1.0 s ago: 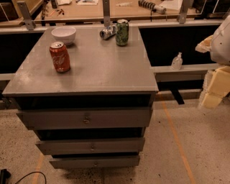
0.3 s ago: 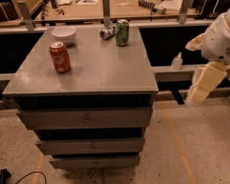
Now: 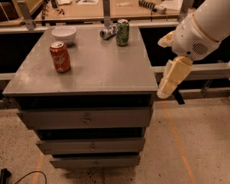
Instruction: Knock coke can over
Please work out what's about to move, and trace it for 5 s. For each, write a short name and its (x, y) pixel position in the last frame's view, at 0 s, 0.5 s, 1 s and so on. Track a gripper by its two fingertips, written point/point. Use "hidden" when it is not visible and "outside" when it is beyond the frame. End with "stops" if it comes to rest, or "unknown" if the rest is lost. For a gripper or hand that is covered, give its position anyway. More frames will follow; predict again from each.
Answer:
red Coca-Cola can: (60, 57) (60, 57) (60, 57) (60, 57) (60, 57) (60, 57) (60, 57) (60, 57) (60, 57) (62, 50) (63, 40)
robot gripper: (162, 96)/(159, 43) (127, 86)/(126, 41) (98, 78)/(99, 37) (87, 72)/(92, 33) (77, 65)/(86, 29) (67, 60)/(79, 28) (56, 57)/(70, 29) (54, 63)/(67, 39) (54, 66)/(64, 51) (57, 59)/(65, 44) (59, 49)/(66, 37)

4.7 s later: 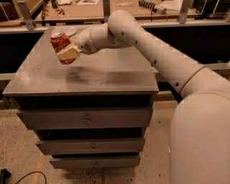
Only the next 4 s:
red Coca-Cola can: (63, 48) (64, 36) (71, 40) (81, 54) (87, 59) (86, 57) (84, 58) (82, 59) (80, 61)
robot gripper: (58, 56)/(65, 42) (60, 45)/(66, 34) (69, 49)/(73, 38) (79, 63)/(82, 52) (85, 68)/(87, 57) (84, 66)/(87, 55) (83, 65)/(87, 51) (82, 64)/(89, 46) (81, 64)/(90, 41)

